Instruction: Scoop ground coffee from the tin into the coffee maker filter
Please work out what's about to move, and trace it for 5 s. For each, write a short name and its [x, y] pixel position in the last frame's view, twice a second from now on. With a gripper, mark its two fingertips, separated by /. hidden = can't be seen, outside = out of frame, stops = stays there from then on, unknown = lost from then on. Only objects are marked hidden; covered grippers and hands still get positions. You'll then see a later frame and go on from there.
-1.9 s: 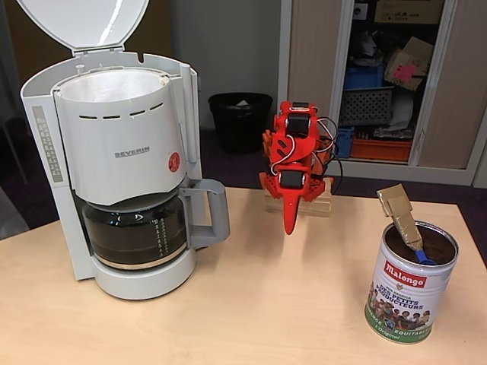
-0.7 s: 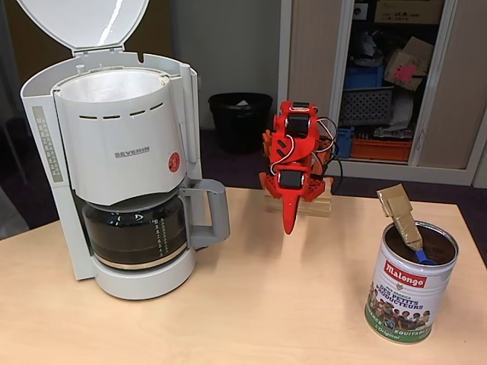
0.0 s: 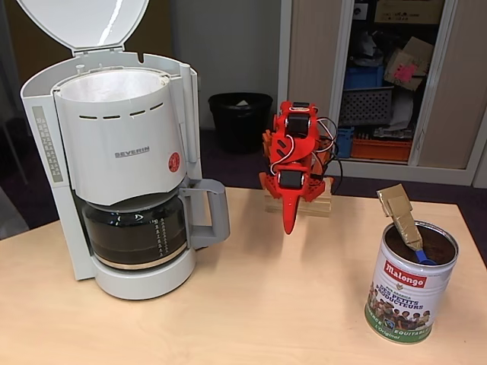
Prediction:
gripper: [289, 233]/[289, 233] [289, 233]/[289, 233] [301, 234]/[301, 234] [340, 199]/[343, 193] [355, 187]/[356, 186] [372, 186]/[380, 170] [371, 200]/[383, 188] [383, 206]/[396, 199] [389, 205]/[401, 199] [397, 221]/[410, 218] [402, 221]/[408, 219]

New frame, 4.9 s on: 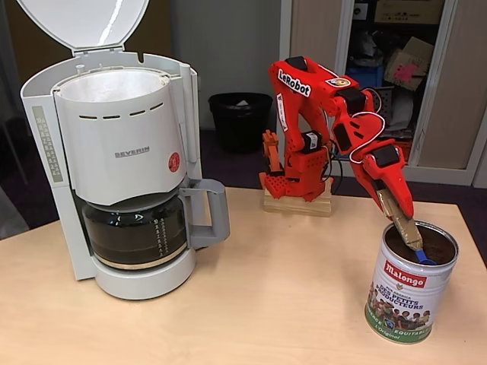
blue scoop with taped handle: [409, 227] [411, 227] [412, 226] [401, 215] [394, 214] [397, 225] [407, 234] [416, 227] [420, 219] [414, 215] [408, 210]
gripper: [399, 222]/[409, 219] [404, 222]/[405, 222] [409, 213]/[410, 213] [396, 198]/[398, 198] [385, 194]/[387, 194] [385, 218]/[387, 217] [406, 227]/[408, 227] [415, 219]/[417, 218] [415, 211]/[417, 211] [421, 205]/[423, 205] [405, 200]/[407, 199]

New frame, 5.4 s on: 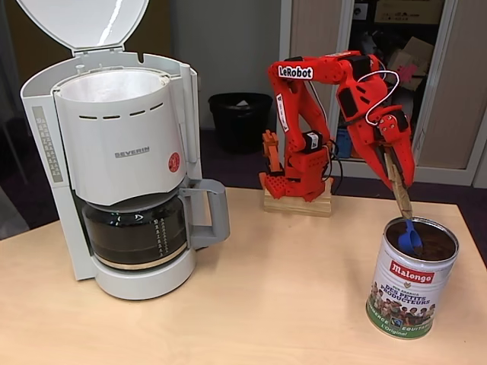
blue scoop with taped handle: [403, 202] [397, 210] [387, 212] [392, 218] [401, 222] [411, 215] [412, 209] [408, 198] [416, 187] [431, 162] [367, 115]
Malongo coffee tin: [412, 278] [412, 278] [405, 272] stops
gripper: [401, 189]/[402, 188] [387, 199]/[389, 199] [364, 199]/[365, 199] [381, 216]/[382, 216] [400, 216]/[402, 216] [410, 202]/[412, 202] [419, 199]/[421, 199] [407, 187]/[409, 187] [426, 170]/[427, 169] [432, 157]/[433, 156] [414, 95]/[414, 94]

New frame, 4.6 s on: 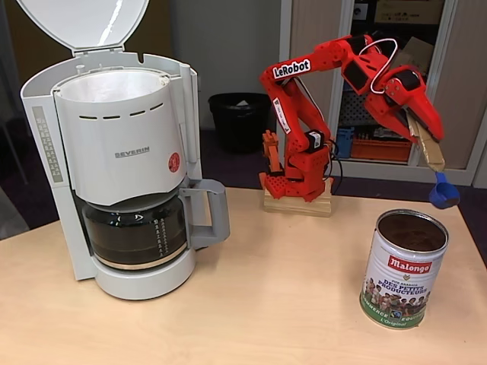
blue scoop with taped handle: [433, 158] [357, 109] [282, 59] [229, 58] [177, 57] [157, 59] [169, 58] [173, 52] [169, 41] [165, 35] [160, 28]
gripper: [436, 145]/[437, 144] [406, 89]/[406, 87] [309, 51]/[309, 49] [234, 31]/[234, 29] [185, 25]/[185, 23] [174, 48]/[173, 47] [184, 48]/[182, 48] [184, 44]/[183, 44] [173, 8]/[173, 9] [170, 16]/[170, 16] outside

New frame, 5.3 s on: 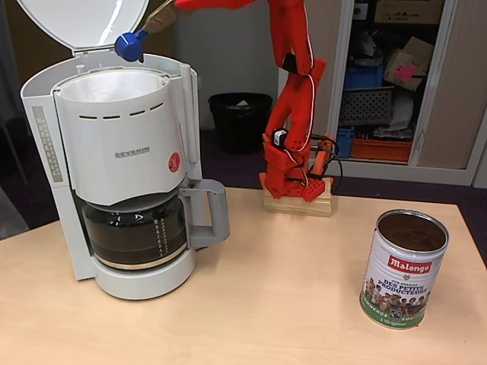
blue scoop with taped handle: [156, 21] [247, 58] [360, 121] [399, 151] [409, 178] [411, 197] [412, 214] [416, 219] stops
gripper: [175, 2]/[174, 1] [272, 48]/[271, 47] [379, 111]/[380, 109] [409, 133]/[409, 133] [419, 159]/[419, 159] [421, 180]/[421, 180] [423, 201]/[423, 201] [424, 207]/[425, 209] [425, 201]/[426, 205] [416, 203]/[416, 207] [383, 207]/[380, 207]

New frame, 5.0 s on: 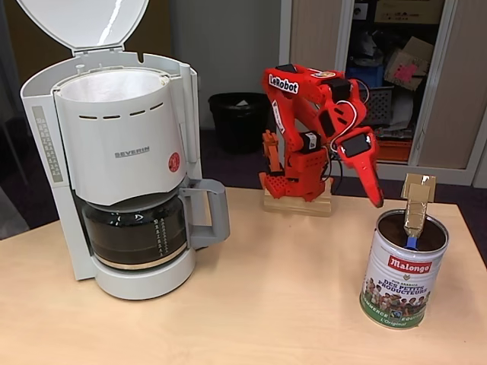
gripper: [383, 207]/[380, 207] [335, 210]/[335, 210] [301, 219]/[301, 219] [292, 234]/[292, 234] stops

